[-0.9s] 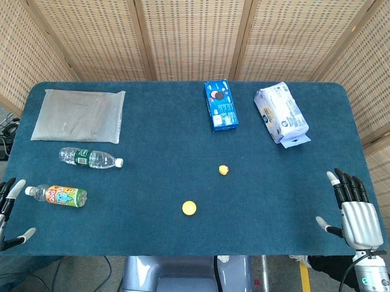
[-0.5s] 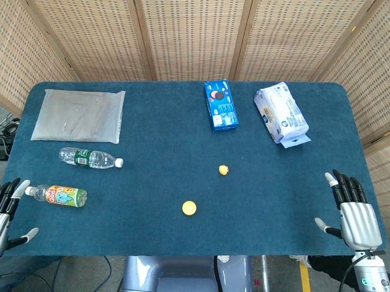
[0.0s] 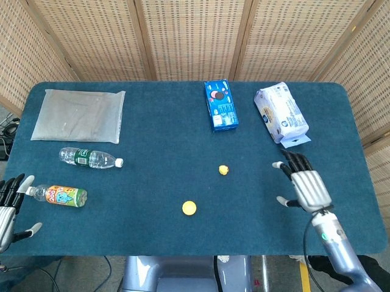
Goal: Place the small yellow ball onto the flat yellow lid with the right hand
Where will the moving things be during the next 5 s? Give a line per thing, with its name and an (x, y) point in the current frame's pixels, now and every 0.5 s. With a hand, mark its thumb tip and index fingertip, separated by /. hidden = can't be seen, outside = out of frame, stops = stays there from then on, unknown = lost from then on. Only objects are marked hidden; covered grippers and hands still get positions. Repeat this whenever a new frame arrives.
small yellow ball: (224, 170) (224, 170) (224, 170) (224, 170) (224, 170) (222, 169) (214, 184) (204, 198) (193, 207) (191, 208) (190, 209)
left robot hand: (40, 224)/(32, 177) (43, 220)/(36, 173) (44, 219)/(38, 173) (44, 219)/(39, 173) (44, 218)/(40, 172) (45, 218)/(40, 172) (48, 220)/(44, 174) stops
right robot hand: (278, 198)/(274, 165) (246, 179)/(242, 156) (235, 177)/(233, 159) (227, 176)/(226, 161) (225, 176)/(224, 164) (223, 175)/(222, 162) (217, 191)/(214, 178) (207, 205)/(202, 191) (196, 213)/(190, 199) (194, 215)/(188, 201) (195, 216)/(187, 201)

